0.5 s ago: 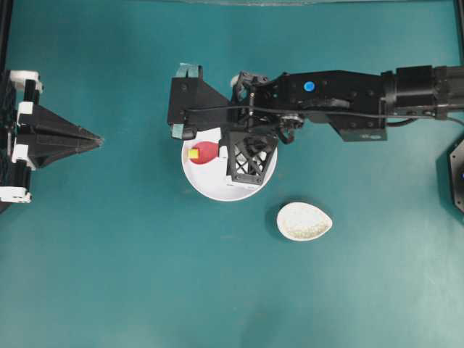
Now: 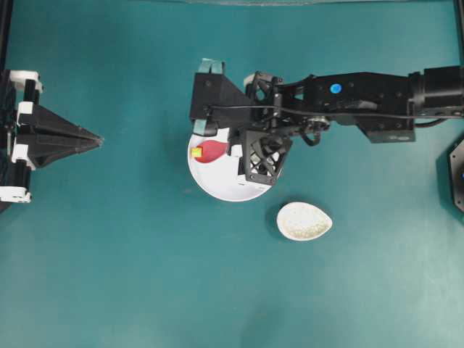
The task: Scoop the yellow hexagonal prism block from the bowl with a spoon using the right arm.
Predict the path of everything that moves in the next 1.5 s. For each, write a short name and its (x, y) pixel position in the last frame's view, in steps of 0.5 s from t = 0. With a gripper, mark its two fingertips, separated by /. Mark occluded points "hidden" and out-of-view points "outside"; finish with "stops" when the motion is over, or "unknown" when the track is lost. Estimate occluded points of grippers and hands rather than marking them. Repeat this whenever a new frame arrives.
yellow block: (196, 152) (196, 150) (197, 142) (229, 132)
red spoon: (217, 149) (222, 148) (230, 140) (259, 131)
right gripper: (232, 140)/(232, 152) (234, 139)/(233, 151) (239, 132)/(237, 146) (270, 124)/(267, 139)

